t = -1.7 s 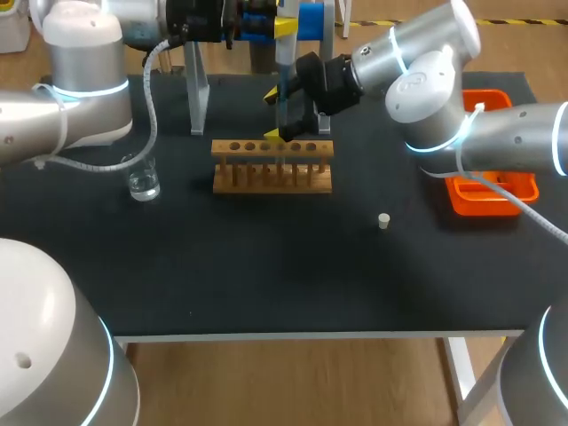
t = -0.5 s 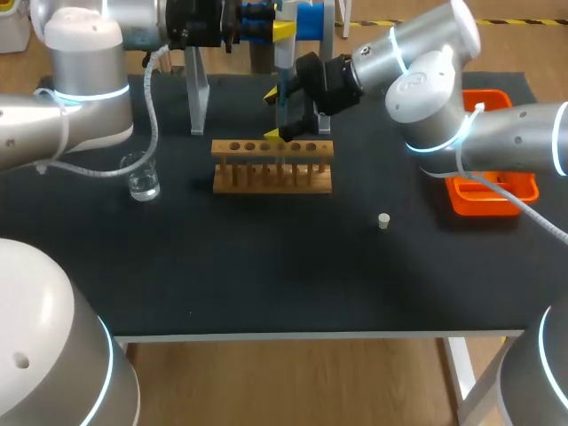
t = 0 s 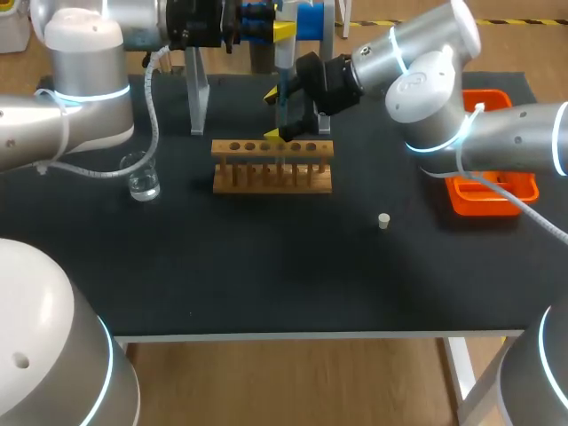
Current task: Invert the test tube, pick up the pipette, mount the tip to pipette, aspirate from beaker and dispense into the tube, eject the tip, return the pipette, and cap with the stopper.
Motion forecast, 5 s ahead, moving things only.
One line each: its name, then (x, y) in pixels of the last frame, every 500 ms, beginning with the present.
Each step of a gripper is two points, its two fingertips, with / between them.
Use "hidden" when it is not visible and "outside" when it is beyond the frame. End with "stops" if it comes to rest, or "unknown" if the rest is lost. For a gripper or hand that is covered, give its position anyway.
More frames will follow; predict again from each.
robot's right gripper: (264, 138)/(263, 105) (267, 136)/(266, 104) (291, 134)/(290, 98) (317, 115)/(318, 77) (347, 83)/(350, 46) (355, 44)/(358, 10) outside outside outside outside outside

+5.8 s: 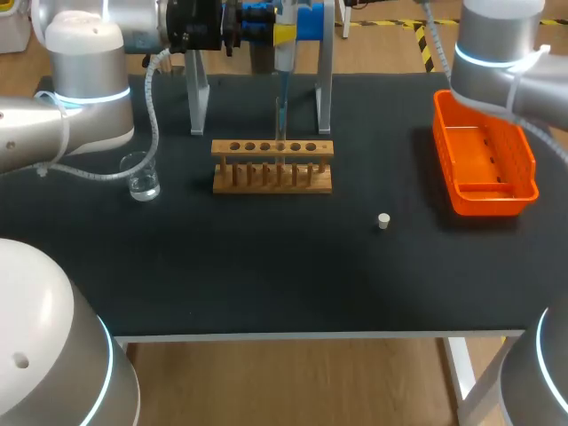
robot's right gripper: outside outside outside outside outside (357, 28)/outside (348, 89)/(343, 49) (316, 119)/(310, 82) (292, 126)/(287, 93) (276, 135)/(273, 102) (270, 138)/(270, 106)

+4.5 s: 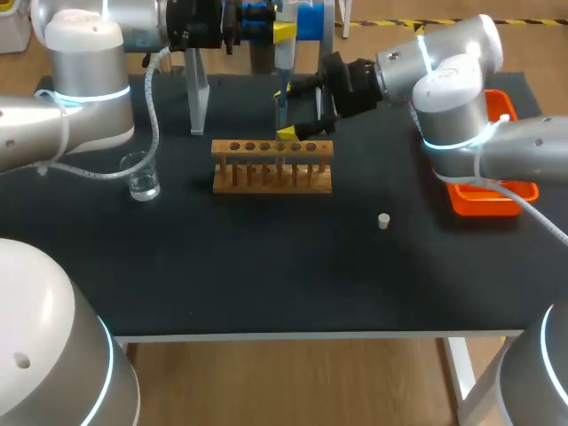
white and blue pipette: (285, 43) (285, 43) (285, 43) (285, 43) (285, 42) (286, 39) (287, 34) (289, 29) (291, 22) (293, 15) (294, 8)
robot's left gripper: (297, 16)/(297, 25) (297, 16)/(297, 25) (297, 16)/(297, 25) (297, 16)/(297, 25) (297, 16)/(297, 25) (299, 12)/(299, 21) (301, 8)/(301, 17) (303, 2)/(303, 11) outside/(305, 3) outside outside
robot's right gripper: (276, 135)/(273, 102) (270, 138)/(270, 106) (265, 141)/(266, 109) (263, 143)/(263, 110) stops

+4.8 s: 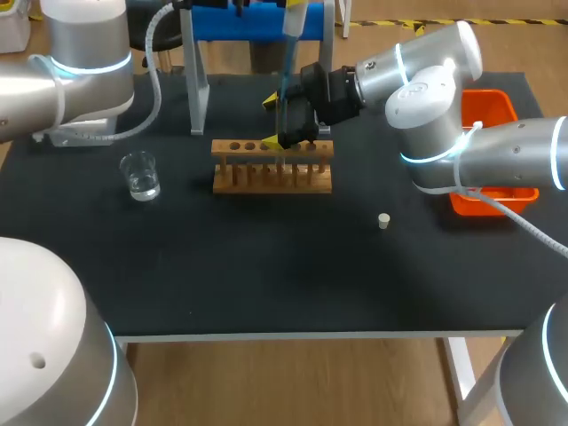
white and blue pipette: (295, 11) (292, 4) (275, 51) (277, 91) (285, 105) stops
robot's left gripper: outside outside (282, 11)/(283, 22) (292, 73)/(293, 85) (299, 83)/(301, 95) stops
robot's right gripper: (262, 143)/(262, 110) (262, 143)/(262, 110) (262, 143)/(262, 110) (262, 143)/(262, 110) (262, 143)/(262, 110) (262, 143)/(262, 110) (271, 143)/(271, 110) (303, 143)/(300, 107) (336, 135)/(333, 98) (341, 138)/(338, 100) (323, 143)/(318, 104)

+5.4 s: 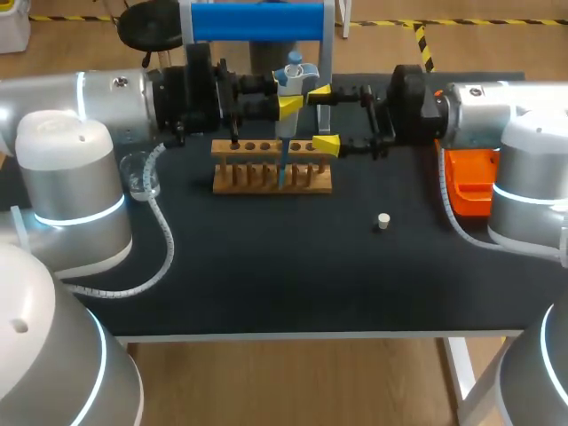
white and blue pipette: (288, 107) (288, 107) (288, 107) (288, 107) (289, 106) (303, 100) (335, 85) (369, 71) (394, 64) (403, 61) (430, 53)
robot's left gripper: (300, 85)/(302, 96) (300, 85)/(302, 96) (299, 85)/(302, 96) (299, 85)/(302, 96) (300, 83)/(303, 94) (298, 76)/(305, 104) (297, 69)/(307, 112) stops
robot's right gripper: (309, 139)/(303, 100) (287, 132)/(282, 93) (275, 129)/(270, 90) (269, 124)/(267, 94) (269, 116)/(268, 105) (275, 114)/(273, 103) (308, 99)/(306, 89) (350, 83)/(346, 73) (380, 73)/(376, 63) (380, 74)/(376, 64) (405, 65)/(401, 55)

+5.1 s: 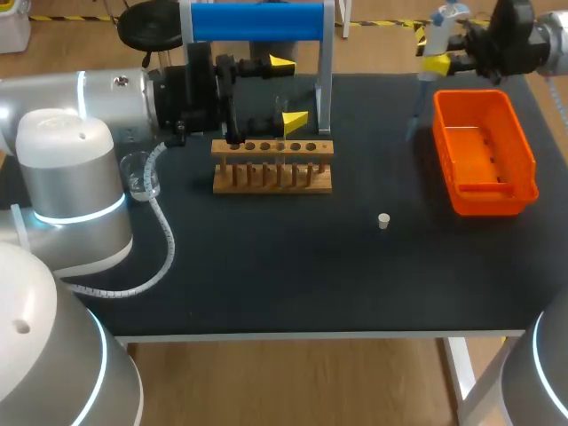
white and blue pipette: (435, 51) (477, 48) (518, 45) (531, 51) (543, 57) (547, 59) stops
robot's left gripper: (296, 69)/(307, 112) (296, 69)/(307, 112) (296, 69)/(307, 112) (296, 69)/(307, 112) (296, 69)/(307, 112) (296, 69)/(307, 112) (296, 69)/(307, 112) (313, 39)/(330, 80) (375, 14)/(399, 50) outside/(464, 31) (479, 2)/(490, 16)
robot's right gripper: (416, 62)/(412, 52) (467, 53)/(463, 43) (502, 51)/(498, 41) (522, 53)/(518, 43) (533, 59)/(527, 49) stops

